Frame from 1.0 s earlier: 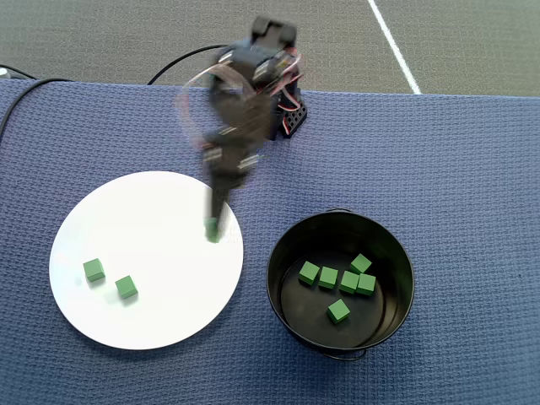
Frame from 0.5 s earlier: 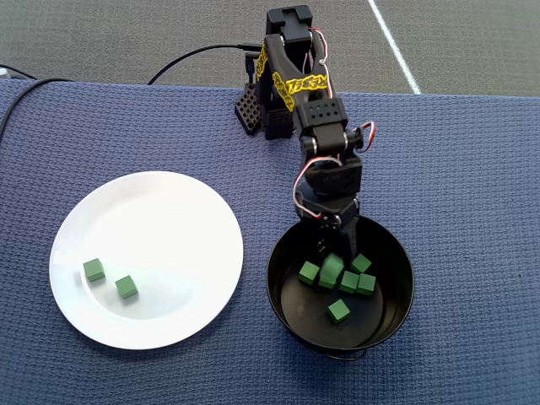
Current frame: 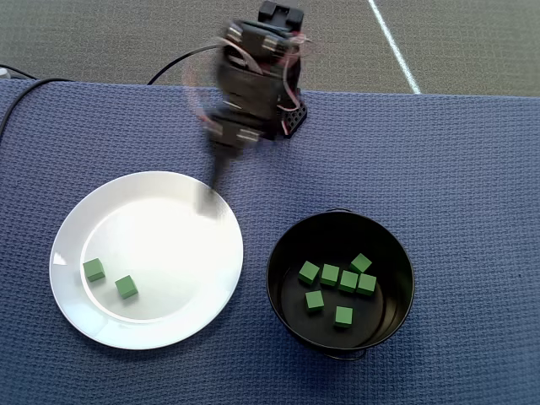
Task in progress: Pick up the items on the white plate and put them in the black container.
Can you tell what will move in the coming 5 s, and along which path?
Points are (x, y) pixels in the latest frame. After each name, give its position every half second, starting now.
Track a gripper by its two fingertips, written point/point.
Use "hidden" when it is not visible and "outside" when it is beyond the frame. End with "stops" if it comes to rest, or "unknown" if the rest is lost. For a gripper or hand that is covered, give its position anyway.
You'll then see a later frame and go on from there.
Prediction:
green cube: (127, 287) (127, 287) (127, 287) (127, 287) (129, 287) (135, 274) (142, 259) (303, 234) (331, 274) (335, 294) (335, 294)
black robot gripper: (203, 199)/(212, 208) (136, 222)/(101, 244) (145, 255)/(104, 283) (143, 258)/(100, 289) (147, 266)/(113, 295) (148, 262)/(125, 284) (148, 255)/(134, 268) (296, 234)/(313, 244) (284, 235)/(317, 251) (119, 160)/(136, 188) (72, 207)/(84, 244)

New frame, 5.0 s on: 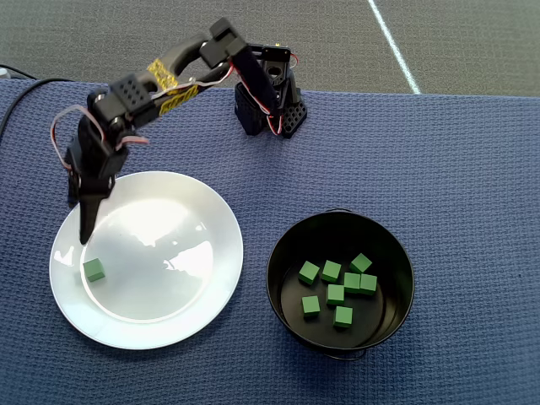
green cube: (94, 270) (94, 270) (94, 270) (107, 251) (141, 202) (175, 153) (266, 215) (314, 274) (317, 289) stops
black robot gripper: (72, 207)/(84, 244) (100, 238)/(111, 277) (95, 247)/(107, 281) (106, 234)/(118, 262) (140, 189)/(150, 208) (174, 144)/(183, 154) (260, 205)/(279, 219) (287, 209)/(311, 221) (260, 110)/(279, 117) (259, 162)/(271, 167) (263, 165)/(278, 170)

